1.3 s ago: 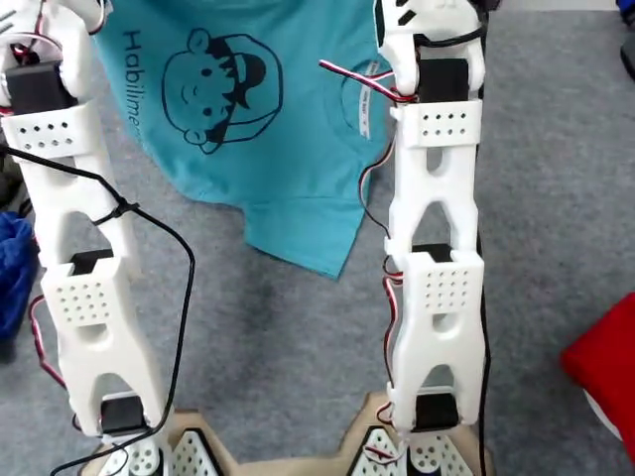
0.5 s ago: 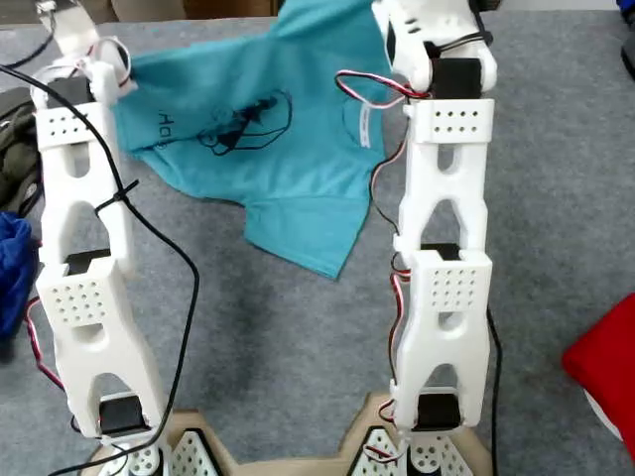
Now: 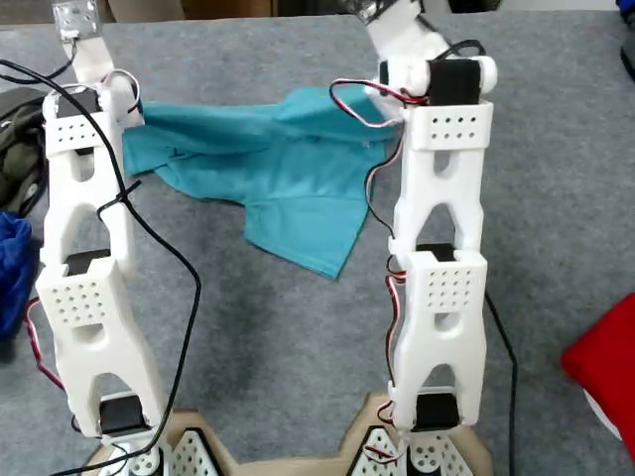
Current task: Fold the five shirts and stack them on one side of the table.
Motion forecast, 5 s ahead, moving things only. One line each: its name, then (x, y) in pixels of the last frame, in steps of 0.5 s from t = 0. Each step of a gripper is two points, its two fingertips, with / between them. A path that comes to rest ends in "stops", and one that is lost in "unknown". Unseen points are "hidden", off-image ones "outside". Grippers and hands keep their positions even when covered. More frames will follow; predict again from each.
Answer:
teal printed T-shirt: (270, 169) (267, 173) (263, 177) (260, 180) (258, 180) (255, 181) (252, 182) (252, 182) (250, 182) (247, 180) (243, 179)
left gripper: (116, 114)/(122, 114) (113, 128)/(119, 128) (110, 142)/(116, 142) (107, 156)/(113, 156) (109, 163)/(120, 162) (94, 158)/(123, 156) (74, 134)/(101, 138) (119, 138)/(142, 133) (134, 140)/(154, 133) (128, 142)/(145, 136) (123, 144)/(136, 139)
right gripper: (381, 101)/(387, 101) (366, 149)/(372, 148) (352, 196)/(358, 195) (337, 244)/(343, 242) (335, 263)/(344, 260) (333, 249)/(356, 243) (325, 198)/(352, 190) (340, 157)/(366, 151) (351, 138)/(377, 133) (361, 134)/(387, 131) (371, 130)/(397, 128)

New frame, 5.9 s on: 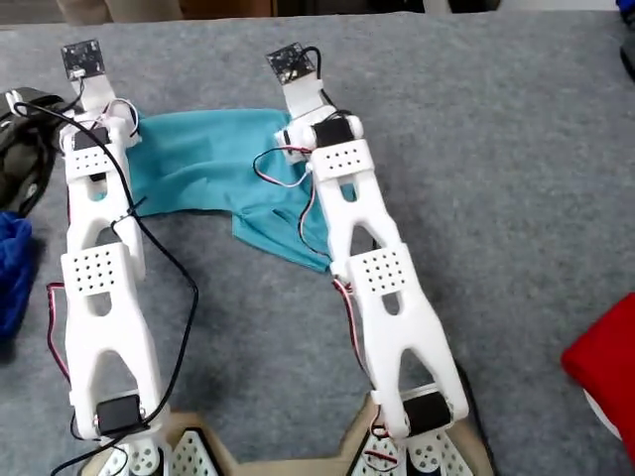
teal printed T-shirt: (242, 178) (242, 178) (244, 178) (247, 178) (256, 178) (276, 178) stops
left gripper: (123, 144)/(129, 142) (123, 144)/(129, 142) (127, 143)/(133, 141) (130, 142)/(136, 140) (132, 140)/(138, 138) (119, 135)/(137, 129) (80, 137)/(109, 135) (55, 139)/(91, 139) outside outside outside
right gripper: (302, 155)/(327, 147) (380, 142)/(406, 139) (362, 149)/(382, 147) (338, 159)/(350, 157) (339, 165)/(347, 164) (355, 165)/(377, 161) (308, 140)/(333, 132) (241, 158)/(268, 145) (182, 225)/(206, 205) (169, 239)/(186, 223) (167, 217)/(177, 209)

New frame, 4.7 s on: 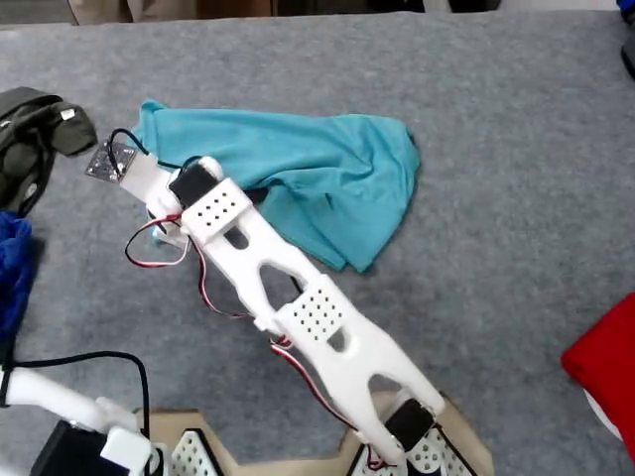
teal printed T-shirt: (276, 178) (278, 177) (280, 175) (268, 145) (266, 137) stops
left gripper: outside outside outside (22, 296)/(48, 294) (91, 210)/(117, 208) (122, 200)/(151, 200) (153, 190)/(185, 192) (159, 174)/(186, 184) (165, 157)/(187, 177) (162, 155)/(182, 170) (160, 154)/(177, 164)
right gripper: (167, 236)/(179, 226) (167, 201)/(176, 194) (167, 167)/(173, 163) (163, 22)/(169, 18) (189, 2)/(195, 0) stops

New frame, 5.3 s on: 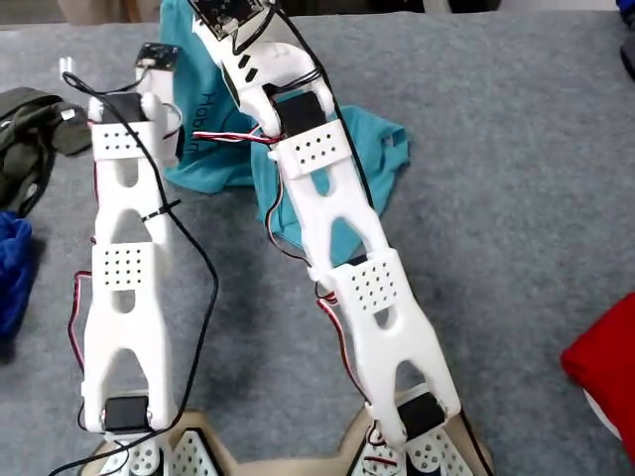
teal printed T-shirt: (268, 137) (264, 138) (260, 140) (248, 143) (227, 158) (214, 167) (212, 168) (210, 168) (209, 169) (205, 172) (199, 176)
left gripper: (159, 153)/(175, 161) (149, 163)/(162, 171) (140, 173)/(149, 180) (121, 182)/(129, 190) (95, 191)/(105, 200) (78, 196)/(90, 204) (73, 195)/(86, 199) (71, 196)/(85, 198) (83, 221)/(94, 229) (74, 234)/(88, 247) (32, 228)/(52, 230)
right gripper: (189, 4)/(195, 2) (187, 7)/(193, 4) (185, 10)/(191, 7) (177, 14)/(183, 10) (146, 47)/(152, 43) (127, 68)/(133, 64) (128, 69)/(134, 65) (128, 67)/(134, 63) (127, 67)/(133, 63) (127, 71)/(133, 67) (94, 87)/(100, 83)

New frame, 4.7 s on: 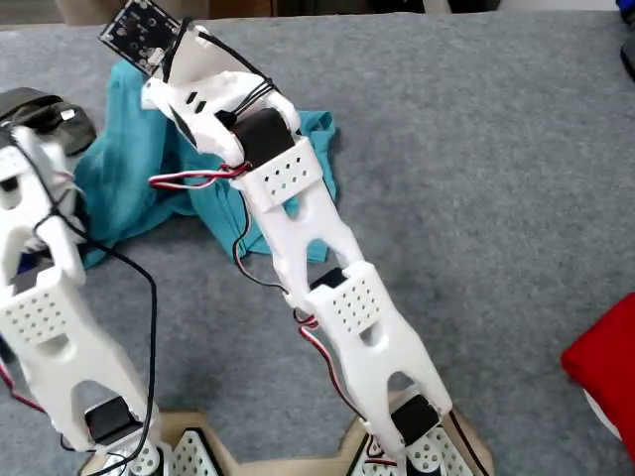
teal printed T-shirt: (202, 173) (196, 178) (195, 180) (200, 190) (200, 192) (200, 192) (201, 192) (203, 192) stops
left gripper: (65, 234)/(81, 248) (10, 224)/(32, 218) outside outside outside (100, 238)/(91, 266) (138, 222)/(113, 250) (143, 221)/(125, 240) (143, 228)/(135, 244) (150, 233)/(144, 243) (146, 226)/(141, 235)
right gripper: (125, 71)/(131, 67) (73, 97)/(79, 93) (62, 125)/(71, 115) (83, 171)/(97, 149) (195, 174)/(213, 144) (263, 193)/(285, 168) (254, 204)/(276, 181) stops

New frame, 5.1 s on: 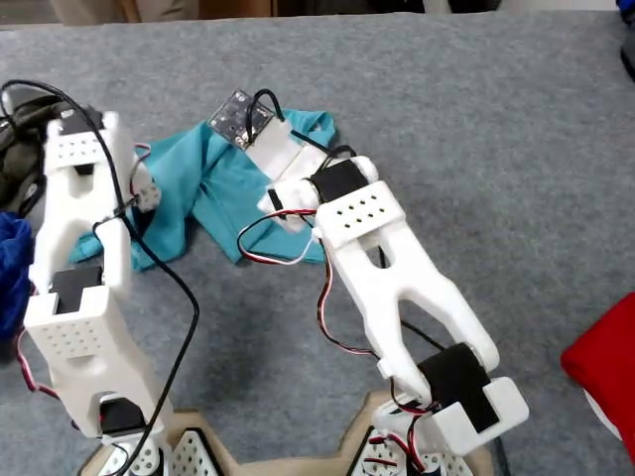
teal printed T-shirt: (206, 192) (204, 188) (202, 184) (201, 184) (200, 184) (200, 184) (200, 184) (186, 155) (208, 117) (258, 200) (218, 161)
left gripper: (143, 220)/(138, 229) (114, 201)/(109, 210) (89, 187)/(83, 195) (76, 191)/(70, 199) (71, 192)/(65, 200) (71, 192)/(65, 200) (65, 186)/(60, 194) (26, 105)/(20, 113) outside outside outside
right gripper: (258, 206)/(280, 184) (231, 226)/(256, 205) (211, 243)/(236, 224) (212, 249)/(238, 231) (213, 252)/(236, 236) (214, 252)/(232, 240) (224, 246)/(230, 242) (276, 103)/(284, 99) outside outside outside

